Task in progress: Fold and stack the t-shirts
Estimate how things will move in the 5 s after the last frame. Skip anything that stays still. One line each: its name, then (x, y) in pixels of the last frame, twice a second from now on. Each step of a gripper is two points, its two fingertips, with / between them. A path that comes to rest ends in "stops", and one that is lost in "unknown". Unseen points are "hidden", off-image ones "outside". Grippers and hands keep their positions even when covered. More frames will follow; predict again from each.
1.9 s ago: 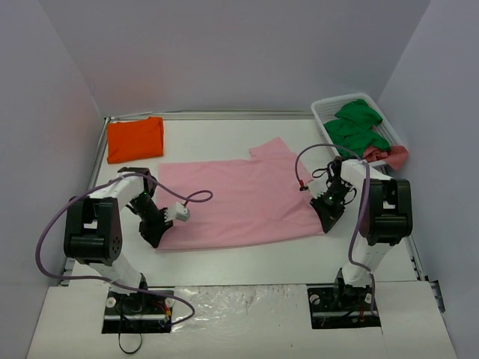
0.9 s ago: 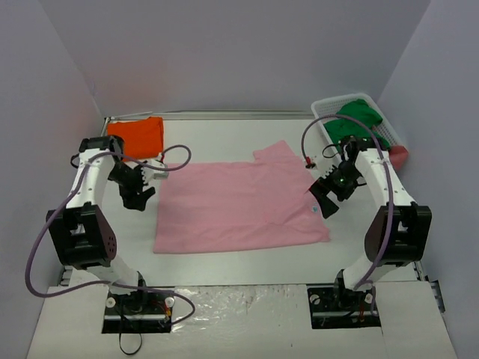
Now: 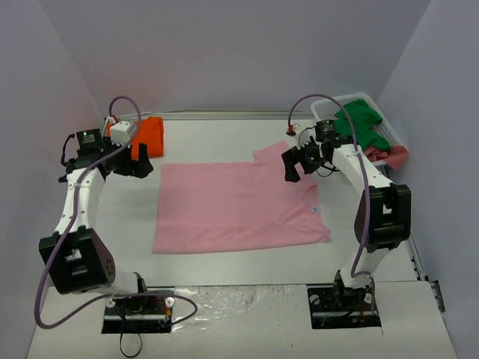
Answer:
robot's left gripper: (129, 163)/(152, 168) (152, 173)/(165, 168) (155, 170)/(166, 166) (165, 162)/(175, 162) (169, 168)/(176, 168) (167, 169)/(169, 170) (169, 170)/(169, 170) (169, 171)/(169, 171) stops
robot's right gripper: (287, 179)/(304, 167) (290, 186)/(307, 174) (290, 197)/(306, 186) (291, 199)/(306, 188) (291, 200)/(306, 188) (291, 200)/(306, 188) (290, 181)/(306, 169) (277, 143)/(291, 137) (278, 147)/(292, 144) (275, 146)/(286, 145) (275, 145)/(280, 145)

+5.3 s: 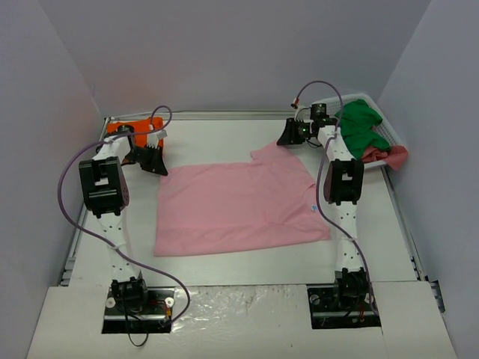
pink t-shirt: (239, 203) (238, 203) (235, 201) (234, 199) (234, 200) (234, 202) (234, 204) (233, 209) (232, 214) stops
robot's left gripper: (167, 174)/(167, 174) (165, 174)/(165, 174) (161, 167)/(161, 167) (161, 165)/(162, 165) (162, 166)/(163, 166) (161, 171)/(162, 172) (158, 171)/(159, 171) (158, 178)/(159, 179) (155, 188)/(156, 189) (157, 196)/(158, 197) (154, 197)/(155, 198)
robot's right gripper: (276, 146)/(279, 145) (277, 146)/(278, 146) (277, 148)/(277, 148) (278, 139)/(279, 139) (285, 143)/(286, 143) (290, 147)/(291, 146) (292, 157)/(293, 157) (293, 166)/(294, 166) (291, 173)/(292, 173) (290, 181)/(290, 181) (291, 182)/(292, 182)

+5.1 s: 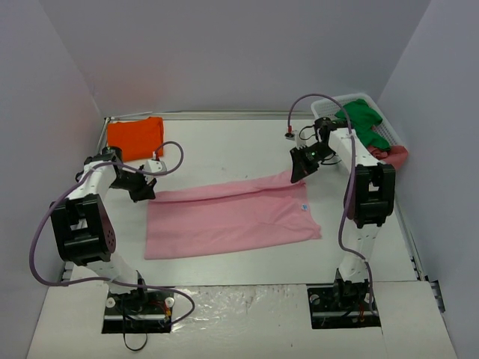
robot's left gripper: (154, 197)/(154, 198) (153, 195)/(153, 196) (152, 199)/(152, 200) (153, 205)/(153, 206) (153, 210)/(153, 211) (151, 209)/(152, 213) (148, 226)/(149, 229) (147, 212)/(147, 213) (149, 182)/(153, 185) (145, 182)/(153, 184) (141, 185)/(149, 186)
robot's right gripper: (292, 182)/(293, 182) (294, 186)/(294, 186) (293, 194)/(293, 194) (291, 203)/(292, 202) (289, 206)/(294, 204) (289, 208)/(295, 205) (289, 209)/(296, 206) (290, 205)/(297, 200) (288, 191)/(295, 183) (272, 195)/(276, 189) (262, 204)/(265, 197)

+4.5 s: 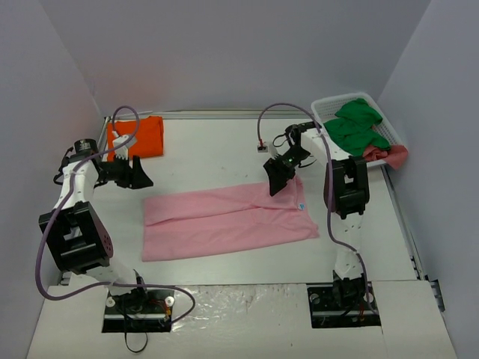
pink t-shirt: (229, 221) (229, 221) (229, 221) (229, 221) (229, 221) (229, 221) (229, 221) (229, 221) (228, 221) (226, 221) (217, 203)
robot's left gripper: (144, 182)/(152, 184) (140, 185)/(149, 186) (140, 186)/(148, 187) (140, 186)/(148, 187) (140, 186)/(148, 187) (140, 186)/(148, 187) (149, 191)/(155, 192) (169, 208)/(169, 208) (160, 220)/(161, 221) (162, 234)/(162, 234) (172, 223)/(173, 223)
robot's right gripper: (271, 196)/(275, 189) (262, 204)/(265, 197) (260, 206)/(263, 200) (262, 207)/(264, 202) (259, 218)/(260, 212) (259, 228)/(261, 222) (266, 226)/(267, 219) (285, 231)/(285, 230) (292, 229)/(292, 228) (289, 217)/(290, 216) (273, 173)/(273, 172)

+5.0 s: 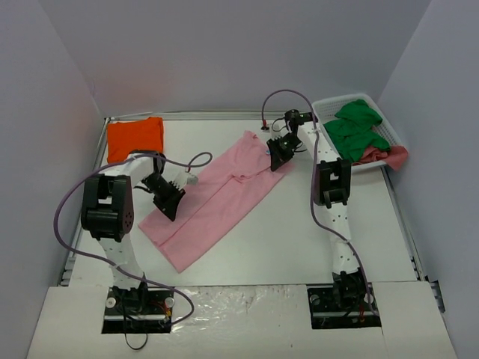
pink t-shirt: (216, 202) (222, 186) (224, 184) (224, 184) (224, 184) (224, 184) (230, 182) (240, 179) (249, 175) (255, 172) (255, 172)
robot's left gripper: (174, 219)/(174, 220) (173, 179)/(174, 179) (159, 174)/(160, 175) (146, 170)/(147, 170) (136, 173)/(137, 173) (129, 173)/(131, 173) (132, 174)/(133, 174) (135, 173)/(136, 173) (137, 172)/(138, 173) (139, 172)/(145, 175) (133, 168)/(156, 176)
robot's right gripper: (272, 171)/(273, 170) (266, 145)/(267, 144) (253, 141)/(254, 140) (245, 162)/(246, 161) (227, 192)/(227, 191) (218, 213)/(218, 212) (227, 217)/(227, 216) (246, 209)/(246, 207) (257, 203)/(258, 202) (263, 202)/(264, 201) (255, 191)/(263, 173)

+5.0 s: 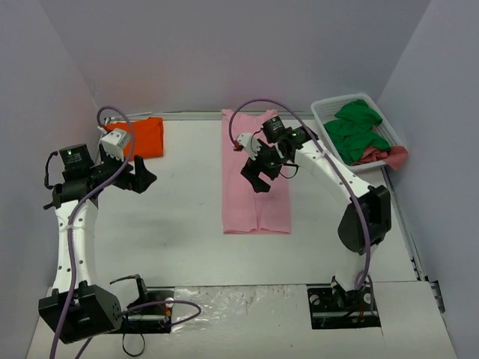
robot's left gripper: (134, 167)/(156, 176) (168, 168)/(187, 186) (204, 184)/(212, 209) (225, 219)/(223, 243) (227, 218)/(226, 240) (226, 221)/(225, 240) (226, 221)/(226, 237) (226, 225)/(226, 235) (227, 228)/(227, 230) (225, 225)/(225, 226) (223, 225)/(223, 226)
robot's right gripper: (256, 190)/(265, 170) (303, 180)/(326, 165) (313, 183)/(337, 170) (323, 183)/(348, 173) (328, 184)/(352, 175) (328, 184)/(352, 175) (327, 184)/(352, 176) (326, 186)/(351, 177) (326, 187)/(350, 178) (326, 187)/(349, 178) (306, 199)/(322, 185)

